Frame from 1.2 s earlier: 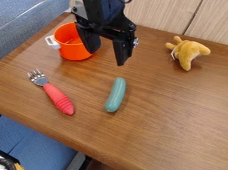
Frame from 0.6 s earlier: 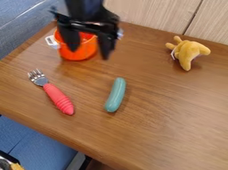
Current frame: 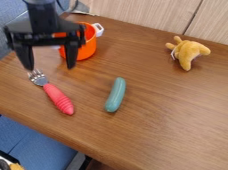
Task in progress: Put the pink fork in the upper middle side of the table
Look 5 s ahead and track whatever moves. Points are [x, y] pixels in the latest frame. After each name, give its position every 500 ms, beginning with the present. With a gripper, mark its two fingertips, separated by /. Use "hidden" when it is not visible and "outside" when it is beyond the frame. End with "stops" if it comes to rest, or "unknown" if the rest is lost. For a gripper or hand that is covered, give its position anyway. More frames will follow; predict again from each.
fork with pink handle: [52, 93] [52, 93] [50, 92] [47, 81] [45, 63] [91, 43] [122, 32] [128, 37] [134, 42] [139, 46] [139, 46]
black robot gripper: [30, 70]/[71, 68] [33, 96]/[71, 91] [41, 107]/[68, 100] [43, 95]/[64, 90] [39, 78]/[61, 74] [84, 56]/[105, 54] [113, 45]/[133, 44] [116, 48]/[139, 48] [120, 51]/[145, 51] [122, 52]/[149, 53] [119, 43]/[148, 44]

